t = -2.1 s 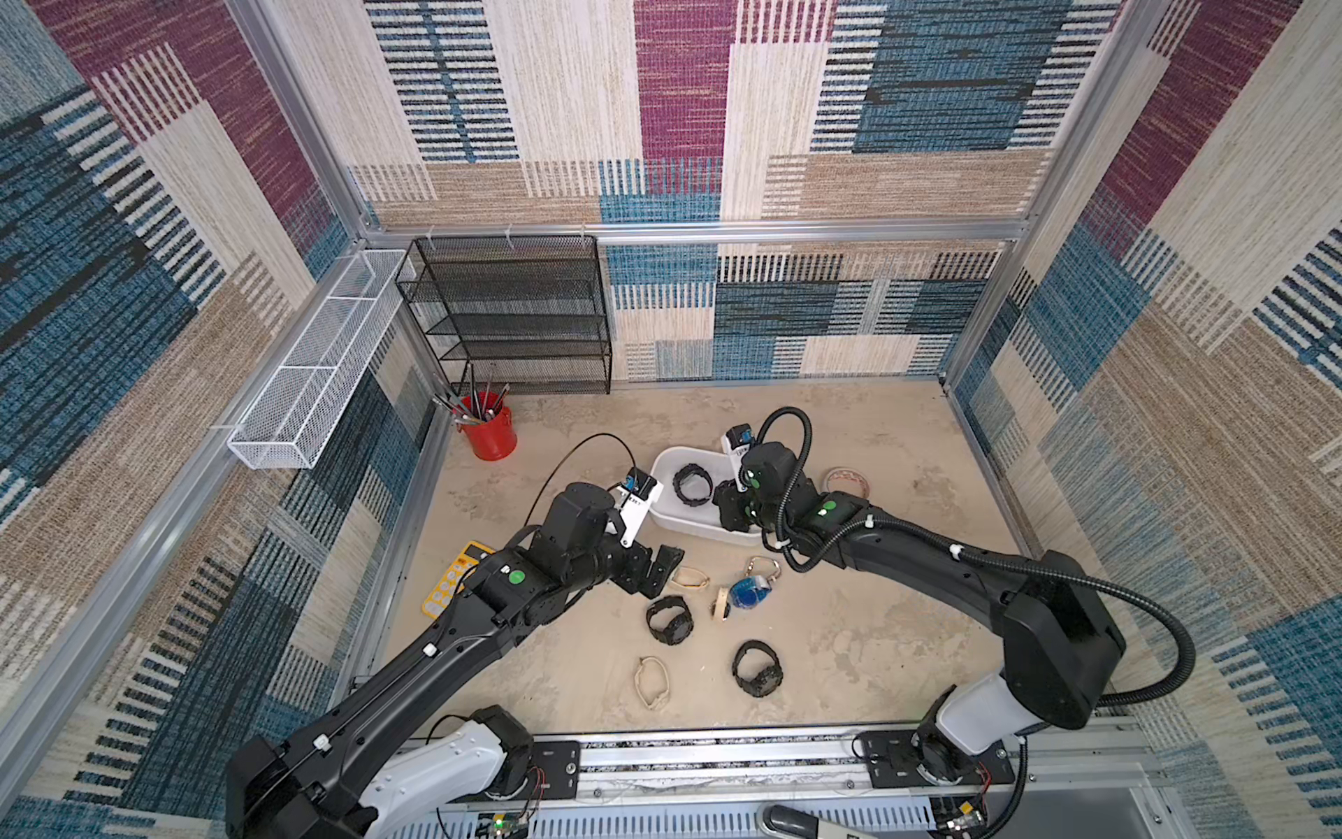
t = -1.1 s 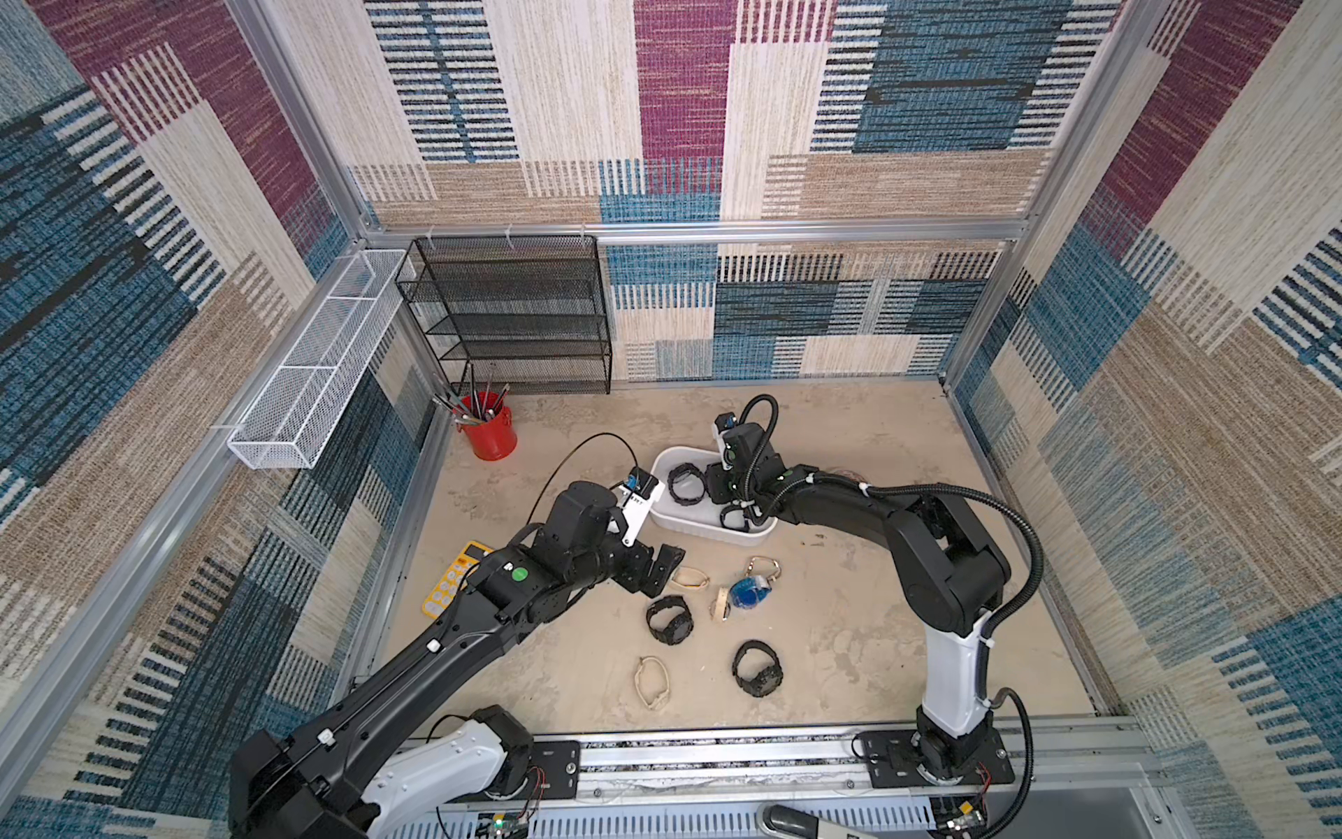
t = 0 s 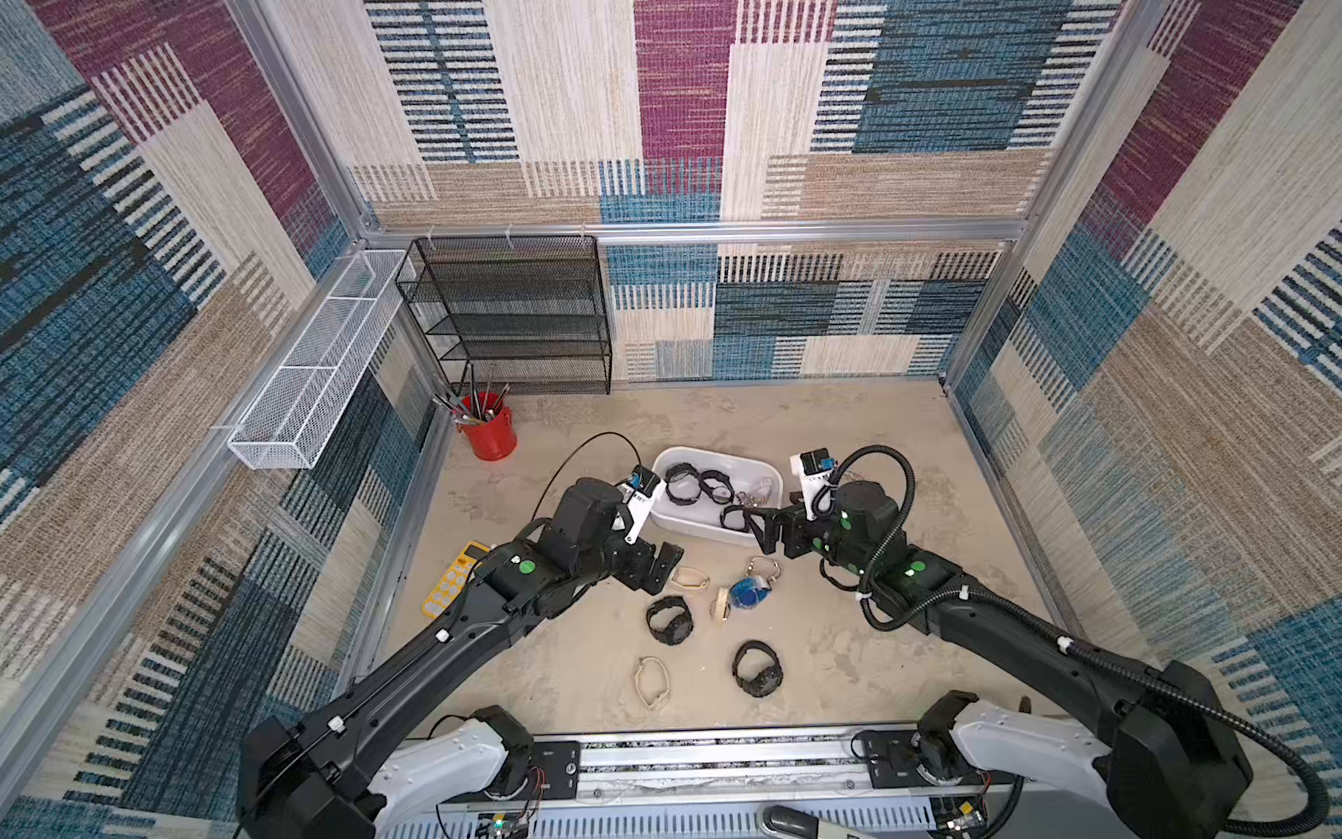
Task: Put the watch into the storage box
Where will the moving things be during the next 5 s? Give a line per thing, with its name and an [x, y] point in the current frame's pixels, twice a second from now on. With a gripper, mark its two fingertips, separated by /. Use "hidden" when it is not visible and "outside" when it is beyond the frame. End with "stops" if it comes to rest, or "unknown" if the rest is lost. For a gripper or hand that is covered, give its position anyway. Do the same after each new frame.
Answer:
chunky black watch: [669, 619] [669, 619] [669, 619] [669, 619] [672, 618] [676, 611] [684, 570] [693, 529] [693, 499] [685, 496] [680, 495]
robot's left gripper: [633, 524]/[681, 553] [619, 541]/[667, 562] [616, 597]/[654, 603] [630, 608]/[660, 612] [650, 618]/[661, 619] [657, 606]/[660, 606] [660, 560]/[663, 561] [675, 499]/[678, 500] [672, 486]/[674, 487] [666, 485]/[669, 486] [661, 487]/[673, 490]
robot's right gripper: [744, 512]/[788, 497] [741, 516]/[783, 499] [723, 540]/[760, 515] [706, 587]/[741, 551] [706, 593]/[743, 558] [707, 591]/[744, 556] [709, 577]/[747, 545] [715, 563]/[756, 535] stops

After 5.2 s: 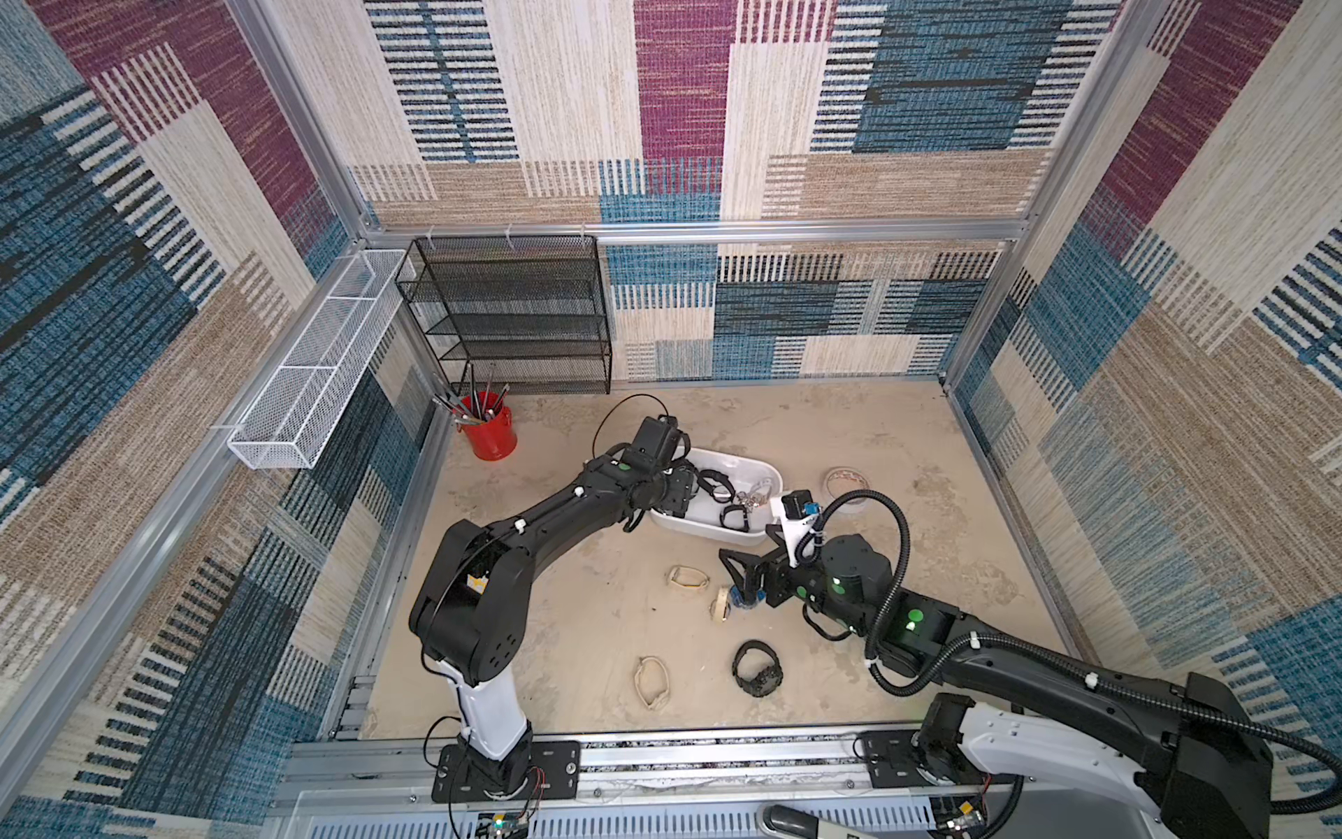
robot's left gripper: [650, 482]/[686, 490] [648, 491]/[695, 499] [638, 511]/[687, 521] [623, 549]/[669, 560] [620, 553]/[666, 564] [619, 552]/[665, 563] [619, 552]/[665, 564] [619, 552]/[665, 564] [621, 554]/[666, 566] [629, 555]/[673, 567] [638, 546]/[680, 560]
robot's right gripper: [720, 553]/[764, 530] [720, 552]/[764, 529] [715, 554]/[761, 533] [717, 588]/[754, 574] [713, 661]/[746, 649] [722, 673]/[745, 664] [729, 672]/[737, 669] [727, 662]/[730, 661] [720, 630]/[723, 629] [719, 553]/[722, 552] [725, 503]/[728, 502]

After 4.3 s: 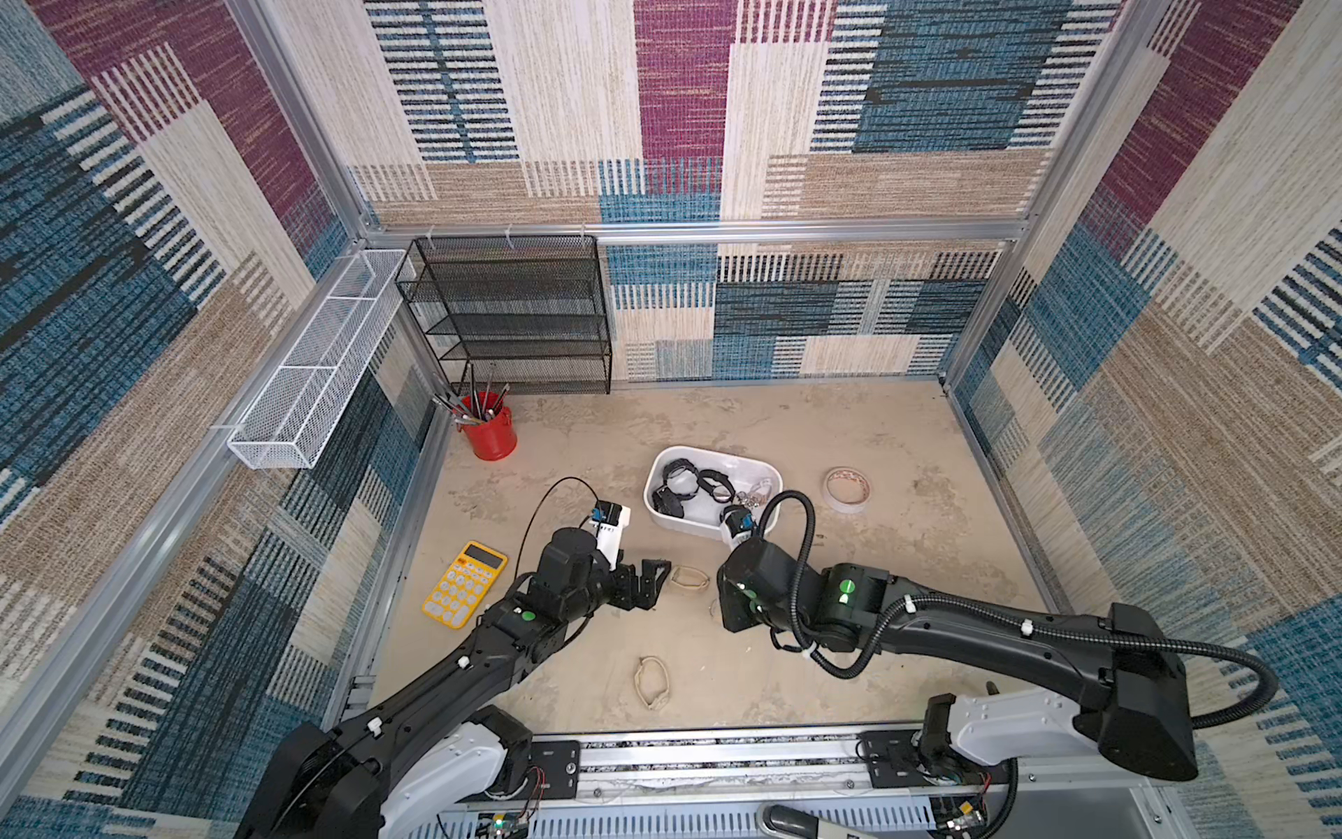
robot's left gripper: [624, 554]/[669, 566] [635, 551]/[678, 565] [639, 544]/[682, 558] [643, 543]/[684, 556] [643, 543]/[685, 556] [640, 541]/[682, 553] [635, 545]/[677, 554] [612, 607]/[649, 608] [606, 660]/[636, 661] [619, 671]/[645, 675] [642, 666]/[646, 667]
robot's right gripper: [721, 589]/[724, 589] [720, 519]/[723, 518] [723, 493]/[726, 492] [719, 506]/[721, 505] [717, 519]/[723, 516] [712, 517]/[758, 502] [736, 522]/[783, 507] stops

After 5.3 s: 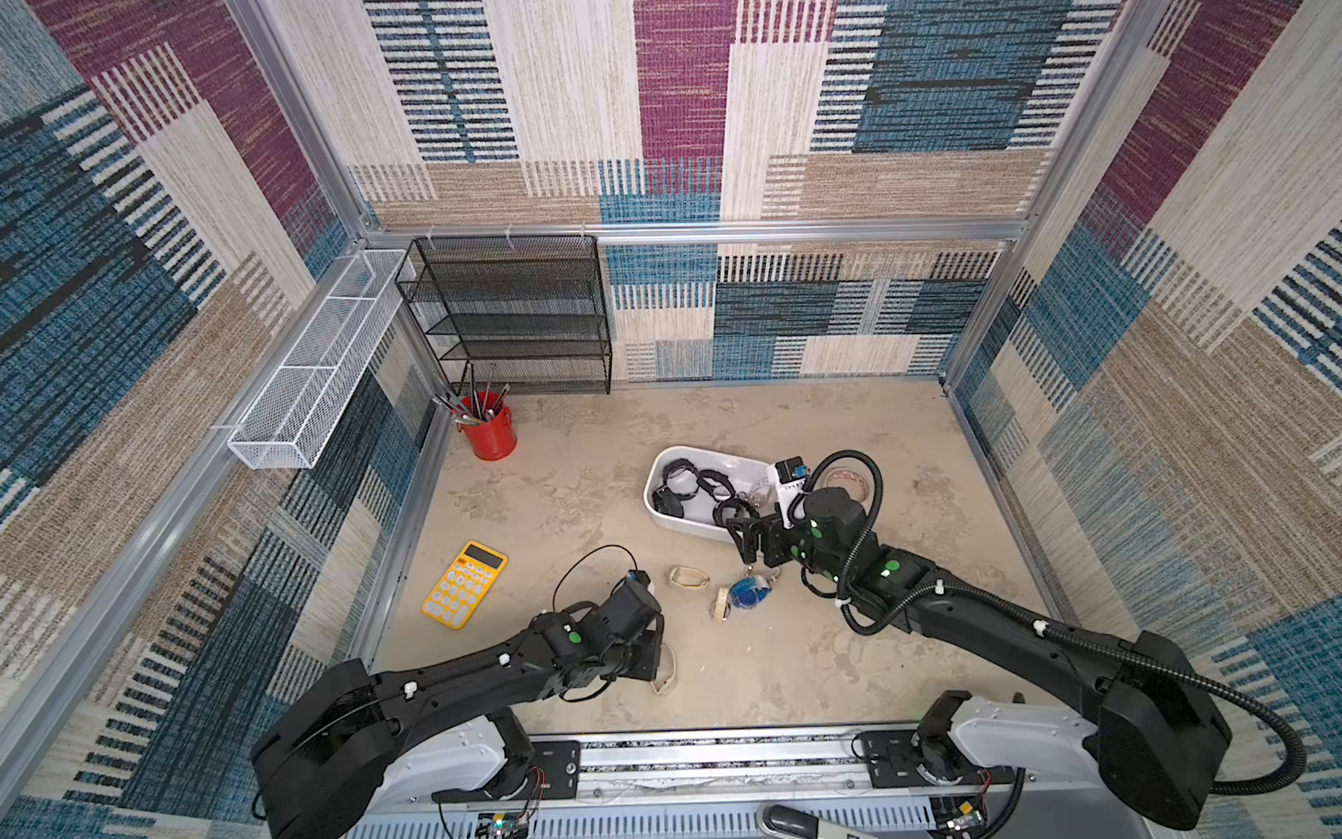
cream watch: [661, 669] [673, 638] [680, 587] [683, 536] [688, 507] [686, 501] [686, 497] stops
robot's left gripper: [650, 653]/[653, 654] [663, 619]/[666, 620] [665, 567]/[669, 568] [674, 516]/[677, 516] [681, 491]/[684, 491] [683, 487]/[685, 488] [683, 489]/[687, 489] [662, 490]/[704, 493] [640, 517]/[685, 523] [632, 533]/[676, 540] [638, 537]/[681, 544]
robot's right gripper: [728, 523]/[774, 508] [727, 525]/[772, 509] [720, 542]/[760, 519] [716, 547]/[754, 523] [720, 538]/[761, 519] [722, 535]/[764, 519] [722, 535]/[765, 519] [723, 530]/[766, 516] [726, 530]/[769, 517] [730, 531]/[775, 521] [772, 551]/[811, 551]

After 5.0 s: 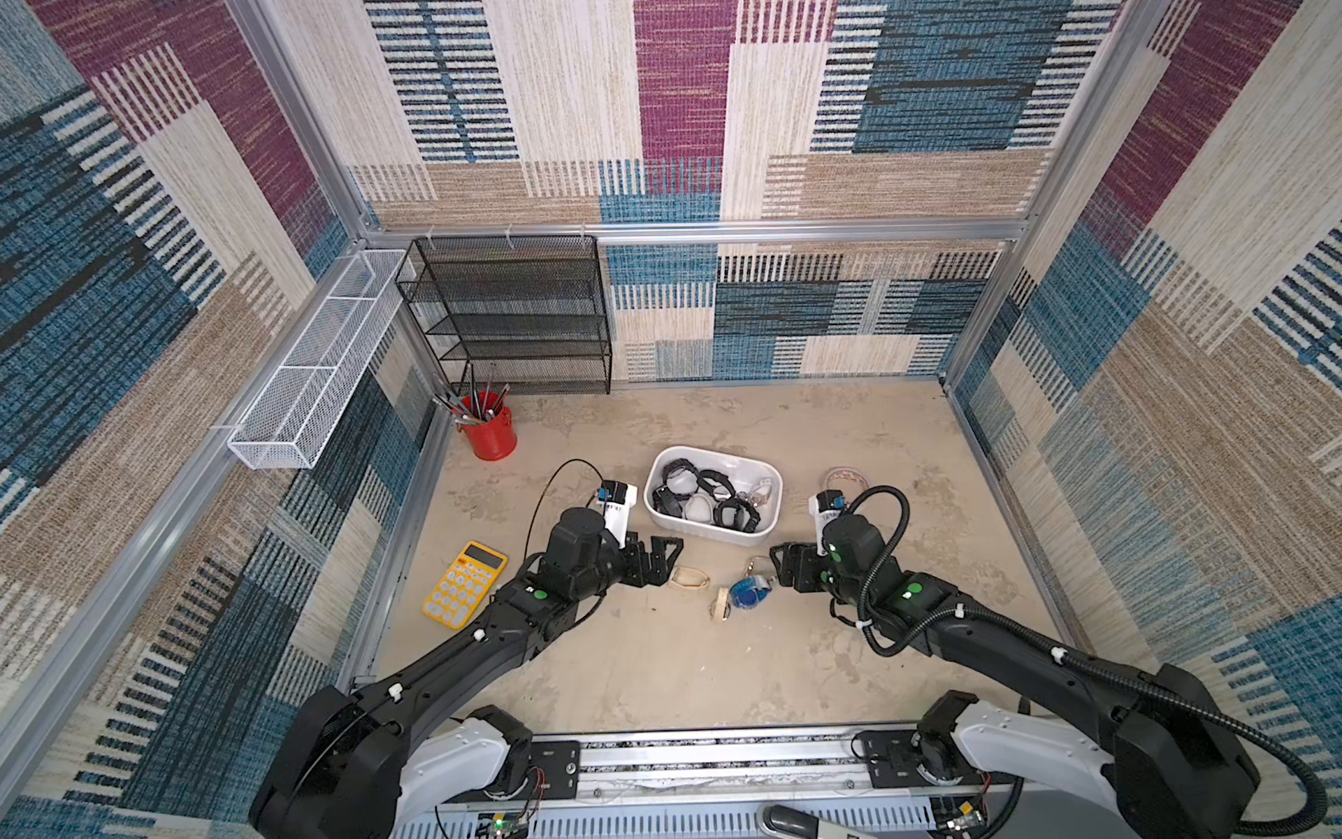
gold metal watch: [763, 568] [763, 568] [764, 567] [765, 566] [782, 546] [765, 510] [730, 493] [723, 493] [713, 497] stops
robot's right gripper: [772, 551]/[811, 551] [773, 567]/[797, 567] [770, 565]/[785, 565] [779, 562]/[780, 562] [800, 548]/[803, 548] [775, 506]/[778, 505] [746, 485]/[749, 484] [735, 482]/[749, 480] [734, 487]/[773, 479] [752, 523]/[795, 509] [752, 523]/[795, 510]

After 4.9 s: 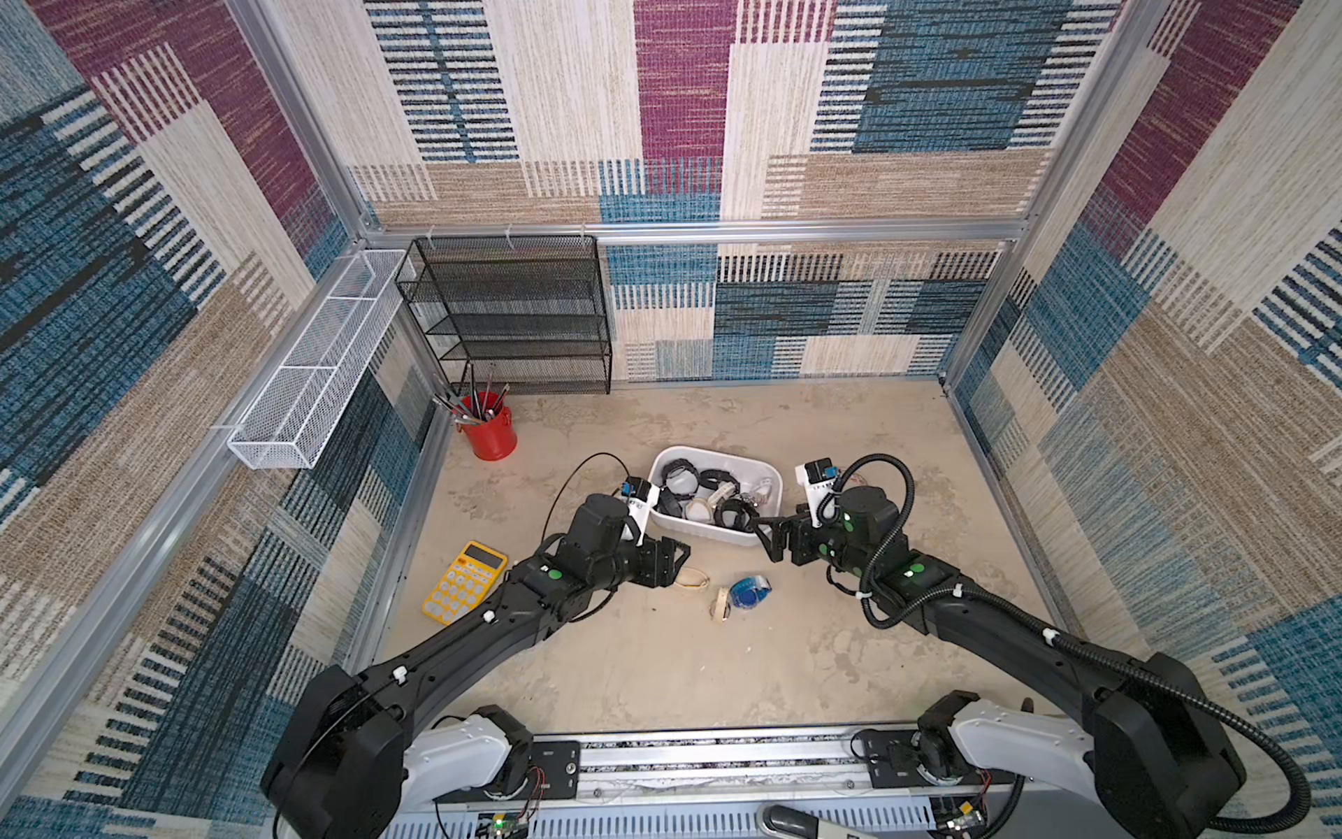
tan watch: [688, 577] [688, 577] hidden hidden hidden hidden hidden hidden hidden hidden [707, 503]
robot's left gripper: [656, 544]/[689, 552] [677, 559]/[706, 571] [687, 569]/[713, 583] [689, 584]/[704, 592] [695, 587]/[698, 589] [696, 569]/[699, 570] [693, 524]/[696, 525] [705, 493]/[707, 494] [713, 492]/[715, 493] [703, 490]/[717, 495] [679, 499]/[720, 510]
robot's right gripper: [753, 523]/[795, 509] [752, 524]/[795, 511] [755, 526]/[798, 513] [756, 528]/[799, 515] [755, 528]/[798, 515] [750, 532]/[790, 515] [738, 548]/[773, 525] [732, 553]/[767, 530] [735, 549]/[773, 528] [737, 545]/[776, 526] [740, 536]/[781, 520]

